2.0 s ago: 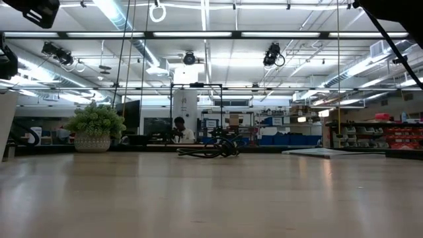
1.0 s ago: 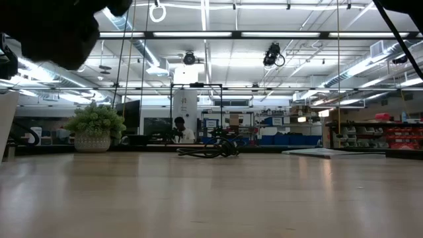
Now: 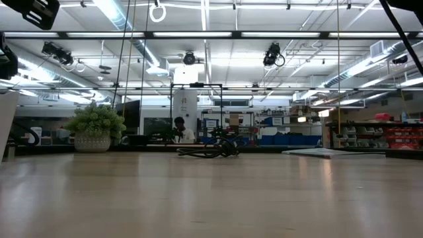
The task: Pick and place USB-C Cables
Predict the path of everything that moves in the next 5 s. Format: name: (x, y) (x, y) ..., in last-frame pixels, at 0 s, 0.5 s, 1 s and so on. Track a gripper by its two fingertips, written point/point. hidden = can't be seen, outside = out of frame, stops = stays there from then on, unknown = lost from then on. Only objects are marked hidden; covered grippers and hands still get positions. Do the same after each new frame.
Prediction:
robot's right gripper: outside outside outside (104, 73)/(128, 58) (172, 122)/(178, 114) (228, 135)/(224, 127) (236, 153)/(230, 145) (222, 158)/(219, 152) (192, 150)/(190, 144) (72, 43)/(75, 34) outside

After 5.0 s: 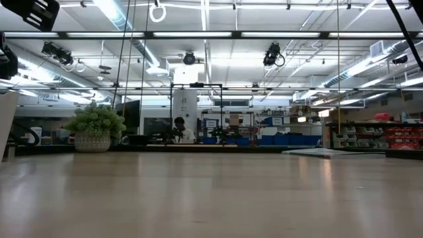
robot's left gripper: outside outside outside outside outside outside outside outside outside outside (38, 6)/outside
robot's right gripper: outside outside outside outside outside outside outside outside (53, 26)/(66, 10) outside (154, 20)/(160, 18)

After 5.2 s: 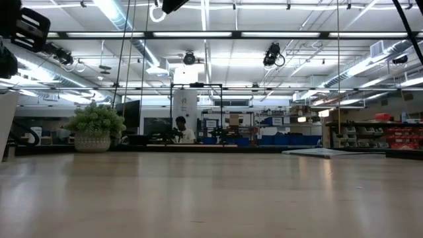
robot's right gripper: (165, 14)/(171, 11) (181, 43)/(185, 40) (186, 78)/(186, 78) (219, 11)/(219, 12) outside outside (262, 13)/(262, 15) outside outside outside (326, 4)/(325, 6)

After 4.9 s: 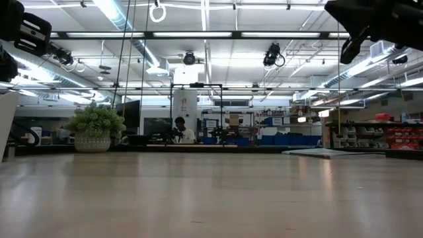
robot's left gripper: outside outside outside outside (29, 4)/outside (103, 71)/(92, 63) (114, 91)/(110, 88) (115, 88)/(111, 83) stops
robot's right gripper: (326, 2)/(325, 4) outside (352, 0)/(350, 2) (345, 45)/(344, 46) stops

